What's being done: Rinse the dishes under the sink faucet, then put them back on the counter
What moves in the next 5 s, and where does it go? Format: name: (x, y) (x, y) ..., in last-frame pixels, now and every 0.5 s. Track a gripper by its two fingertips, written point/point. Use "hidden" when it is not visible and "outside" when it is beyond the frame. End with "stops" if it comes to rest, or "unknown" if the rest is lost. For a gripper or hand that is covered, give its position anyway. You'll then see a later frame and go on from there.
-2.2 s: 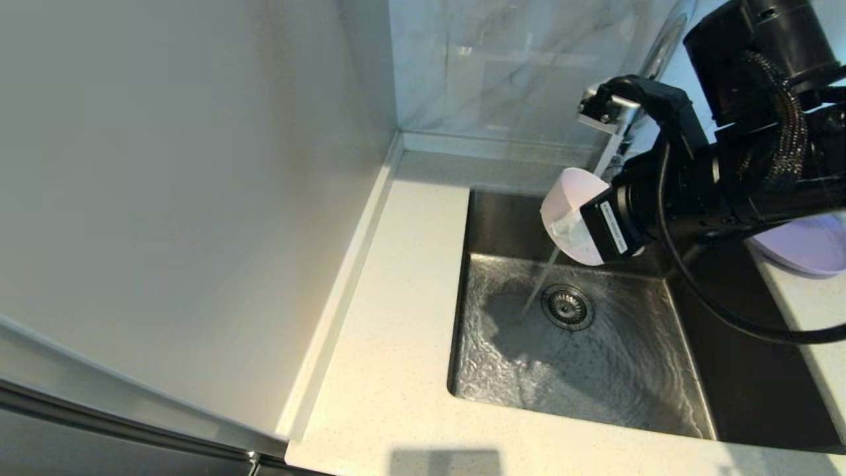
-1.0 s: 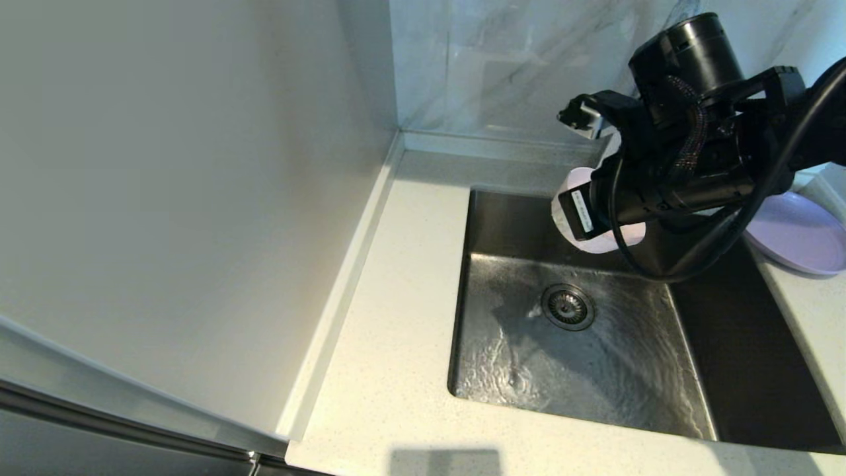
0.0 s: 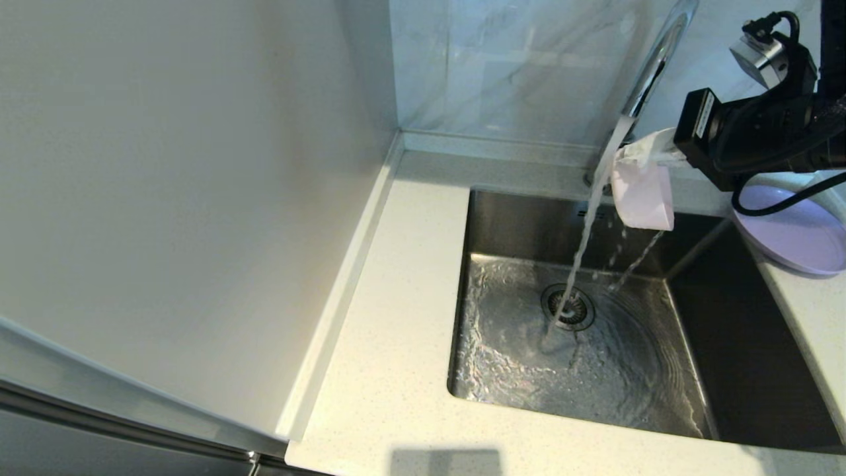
pink bowl: (644, 189) (671, 218) (670, 197) (660, 196) (643, 191) (644, 209) (722, 251) (817, 266) (841, 275) hidden hidden
robot's right gripper: (610, 144)/(610, 144) (645, 172)/(645, 173) (655, 141)/(655, 142) (649, 131)/(649, 133) (626, 131)/(626, 133) (619, 150)/(619, 151) (693, 207)/(694, 208) (762, 240)/(763, 240) (832, 286)/(834, 285) (828, 292)/(831, 292) (830, 284)/(832, 284)

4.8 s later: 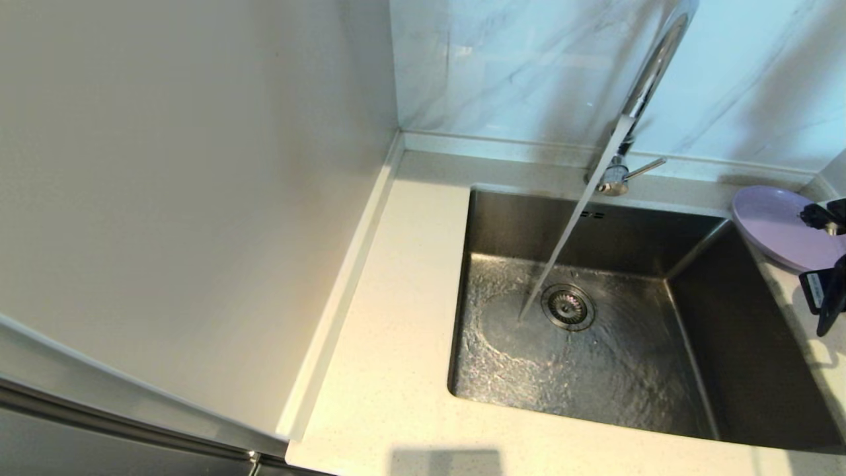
robot's right gripper: (826, 283)/(829, 283) (831, 288)/(833, 287) (801, 291)/outside (839, 246)/outside outside outside outside outside outside (841, 430)/outside outside

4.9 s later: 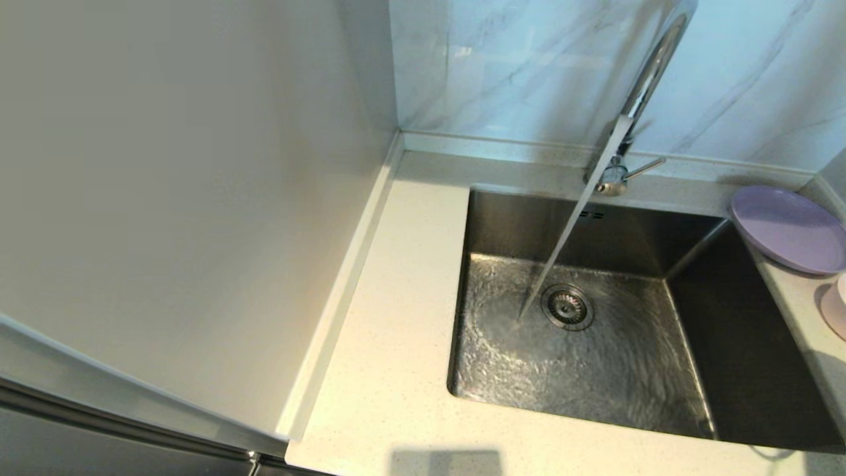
light grey bowl: hidden hidden hidden hidden hidden (593, 273) (568, 251) (555, 236) (574, 225) (582, 218) (622, 225)
robot's right gripper: outside outside outside (790, 404)/(792, 403) (647, 335)/(648, 333) (561, 283)/(562, 282) (529, 254)/(530, 253) (514, 236)/(516, 236) (534, 220)/(536, 220) (539, 217)/(540, 216) (585, 226)/(587, 226)

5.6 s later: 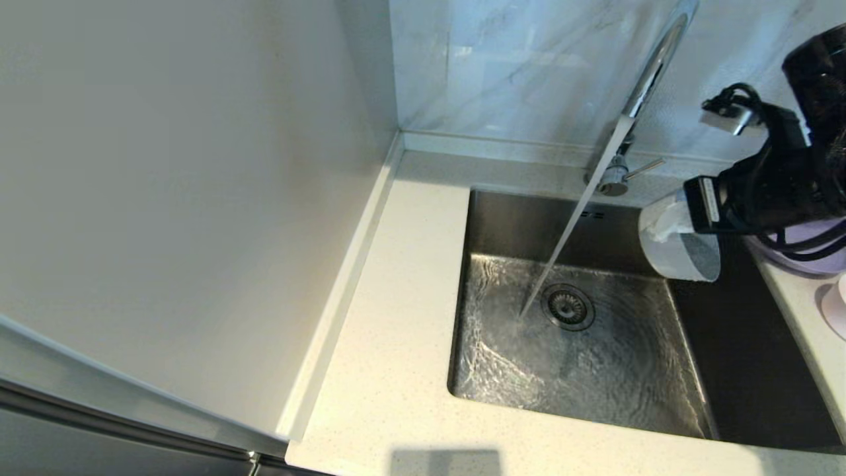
light grey bowl: (679, 237) (698, 229) (691, 211) (656, 216) (618, 225) (607, 232) (597, 230) (596, 229) (630, 235) (687, 262) (739, 217)
robot's right gripper: (636, 214)/(637, 214) (681, 184)/(681, 185) (687, 164)/(686, 166) (654, 165)/(654, 167) (611, 176)/(611, 177) (602, 187)/(602, 188) (587, 185)/(587, 186) (587, 184)/(587, 185) (615, 184)/(615, 185) (668, 219)/(668, 220) (730, 172)/(731, 173)

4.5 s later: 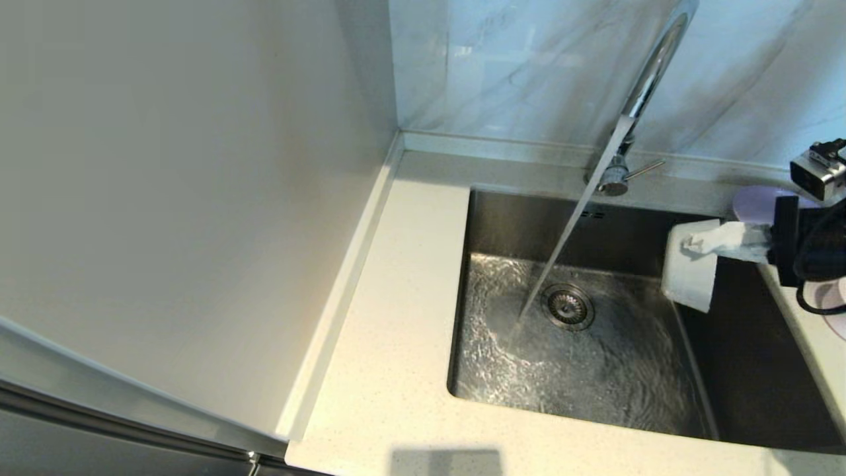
light grey bowl: (691, 266) (742, 214) (810, 242) hidden hidden hidden hidden hidden hidden hidden hidden
robot's right gripper: (672, 225)/(672, 225) (732, 162)/(733, 164) (761, 188)/(762, 189) outside outside outside outside outside outside outside (845, 259)/outside

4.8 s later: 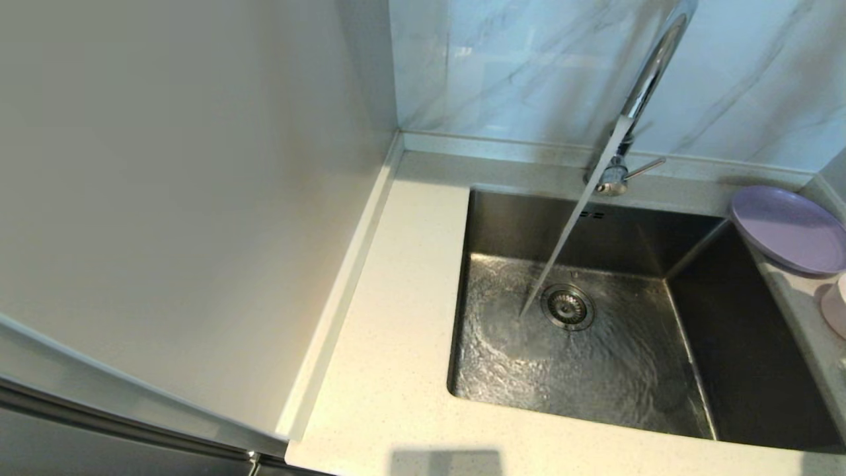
robot's right gripper: outside (835, 245)/outside (845, 232)/outside (799, 233)/(801, 233) (688, 231)/(690, 232) (647, 195)/(648, 196) (641, 180)/(642, 180) (626, 169)/(627, 170) (632, 173)/(633, 174) (632, 166)/(633, 166) (638, 146)/(640, 146)

